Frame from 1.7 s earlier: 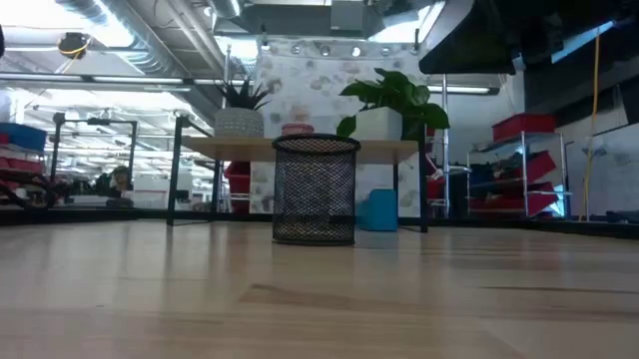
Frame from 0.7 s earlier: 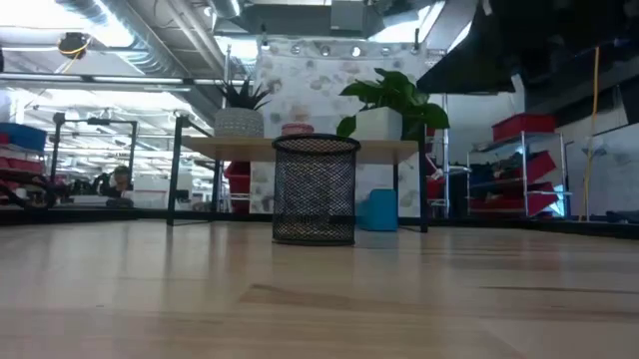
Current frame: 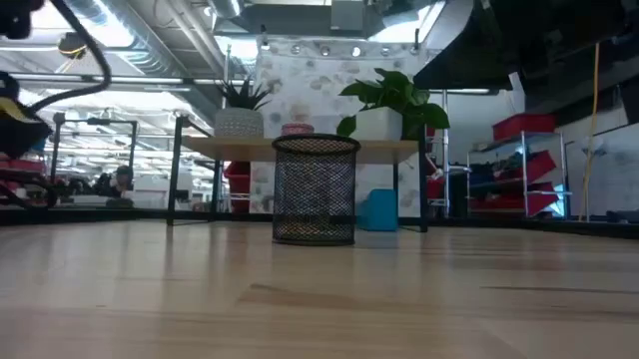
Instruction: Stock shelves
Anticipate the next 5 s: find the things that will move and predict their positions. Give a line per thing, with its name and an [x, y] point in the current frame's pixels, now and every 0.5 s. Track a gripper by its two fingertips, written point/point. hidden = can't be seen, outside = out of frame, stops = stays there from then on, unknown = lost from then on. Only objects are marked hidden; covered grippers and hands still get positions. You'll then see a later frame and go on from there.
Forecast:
mint green stapler: hidden hidden hidden hidden [51, 211] [127, 210] [197, 209] stops
left gripper: outside outside outside outside [59, 196]/[37, 198] [135, 205]/[112, 202] [201, 210]/[178, 204] [176, 174]/[155, 177] [152, 152]/[136, 162] [148, 175]/[141, 186] [173, 196]/[168, 202]
right gripper: [413, 80]/[417, 88] [413, 80]/[417, 88] [413, 80]/[417, 88] [413, 80]/[417, 88] [413, 79]/[417, 87] [412, 79]/[416, 87] [411, 78]/[415, 86] [411, 78]/[415, 86] [410, 78]/[414, 86] [409, 74]/[413, 82] [388, 68]/[393, 77]

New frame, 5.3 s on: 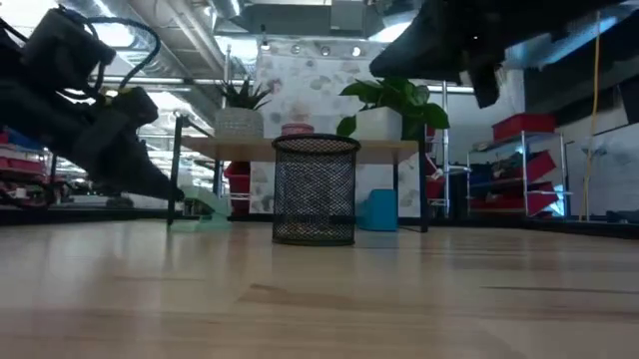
mint green stapler: [201, 209] [210, 209] [210, 209] [220, 208] [221, 208] [223, 208] [226, 208] stops
wooden shelf with black legs: [300, 160] [300, 160] [300, 160] [300, 160] [302, 160] [305, 160] [306, 160] [308, 160] [312, 159] [317, 159] [319, 158]
succulent in round patterned pot: [240, 114] [240, 114] [240, 114] [240, 114] [242, 114] [245, 114] [246, 114] [247, 114] [250, 113] [254, 111] [255, 110]
pink patterned tin: [298, 133] [298, 133] [298, 133] [298, 133] [300, 133] [303, 133] [304, 133] [305, 133] [309, 132] [314, 132] [316, 131]
leafy plant in white square pot: [387, 110] [387, 110] [387, 110] [387, 110] [390, 110] [392, 111] [393, 111] [394, 111] [398, 110] [404, 110] [406, 109]
left gripper: [185, 196]/[181, 201] [205, 182]/[200, 186] [191, 202]/[185, 210] [228, 211]/[218, 216] [226, 212]/[216, 220] [224, 213]/[213, 224] [224, 214]/[213, 225] [225, 219]/[218, 228] [231, 218]/[227, 228] [236, 213]/[229, 227] [217, 202]/[209, 217]

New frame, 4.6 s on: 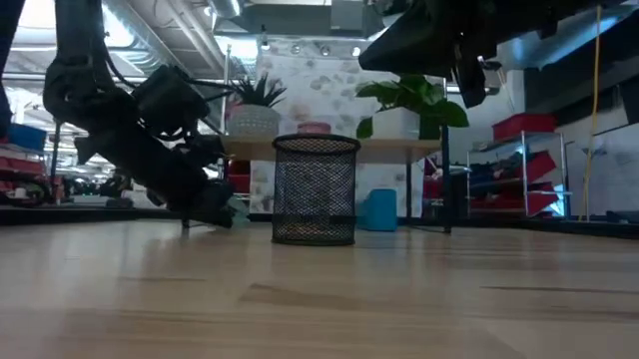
black mesh pen cup: [315, 189] [315, 189] [315, 189] [315, 189] [315, 189] [315, 189] [315, 189] [305, 142] [311, 54] [321, 65] [325, 104]
left gripper: [237, 212]/[230, 227] [213, 199]/[204, 214] [189, 186]/[178, 201] [165, 174]/[153, 187] [148, 167]/[141, 176] [126, 161]/[121, 166] [119, 153]/[114, 158] [119, 151]/[114, 156] [123, 148]/[118, 153] [140, 132]/[135, 138] [150, 122]/[145, 128]
right gripper: [358, 61]/[363, 70] [359, 63]/[364, 72] [359, 65]/[364, 74] [359, 68]/[364, 77] [339, 63]/[345, 73] [326, 80]/[332, 87] [318, 132]/[327, 139] [295, 109]/[304, 114] [307, 37]/[315, 39] [316, 51]/[323, 53] [315, 90]/[320, 93]

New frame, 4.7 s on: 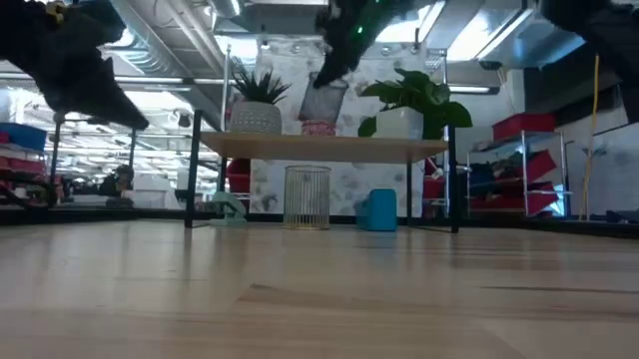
black mesh pen cup: [323, 100] [326, 106] [330, 113] [332, 118] stops
left gripper: [149, 124]/[144, 130] [151, 121]/[146, 127] [153, 119]/[148, 125] [155, 117]/[150, 123] [155, 117]/[150, 123] [155, 117]/[150, 123] [157, 115]/[152, 122] [168, 166]/[163, 173] [193, 181]/[177, 191] [210, 191]/[186, 201] [212, 194]/[187, 201]
right gripper: [313, 85]/[318, 88] [316, 93]/[322, 96] [320, 101]/[325, 104] [323, 108]/[327, 111] [323, 108]/[327, 111] [323, 109]/[327, 112] [323, 68]/[329, 71] outside outside [342, 121]/[349, 126] [407, 158]/[417, 163]

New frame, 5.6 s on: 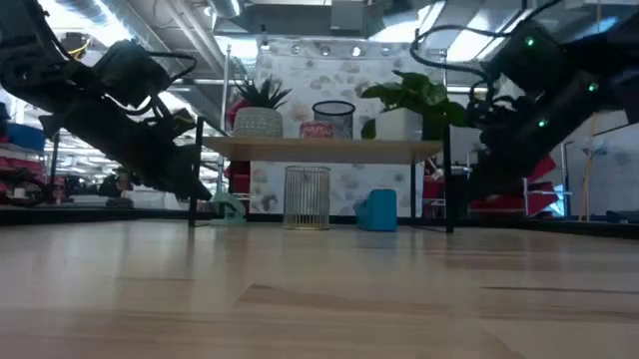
left gripper: [211, 197]/[189, 201] [209, 199]/[190, 202] [208, 199]/[190, 202] [216, 183]/[210, 186] stops
right gripper: [445, 194]/[460, 198] [441, 192]/[456, 197] [441, 192]/[456, 197] [426, 165]/[436, 169] [393, 176]/[401, 182] [364, 197]/[396, 198] [366, 209]/[413, 212] [346, 217]/[404, 221] [348, 217]/[401, 220] [354, 216]/[398, 219] [355, 215]/[399, 217]

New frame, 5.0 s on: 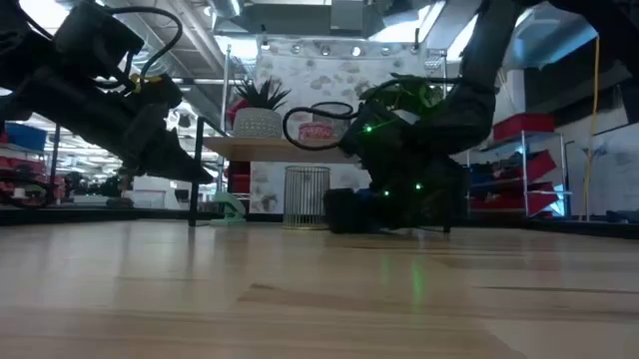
blue tape dispenser: [378, 208] [383, 205] [375, 165] [479, 153] [580, 179] [631, 217] stops
left gripper: [213, 181]/[207, 183] [213, 181]/[207, 183] [225, 133]/[220, 139] [228, 111]/[223, 118] [228, 113]/[223, 120] [230, 118]/[225, 125] [229, 119]/[224, 126] [220, 137]/[215, 143] [212, 160]/[207, 166] [218, 170]/[213, 176] [221, 182]/[216, 188]
right gripper: [355, 215]/[399, 217] [377, 213]/[411, 210] [402, 175]/[421, 168] [520, 163]/[530, 153] outside outside outside outside [314, 185]/[349, 188] [300, 220]/[341, 219] [298, 224]/[335, 221]

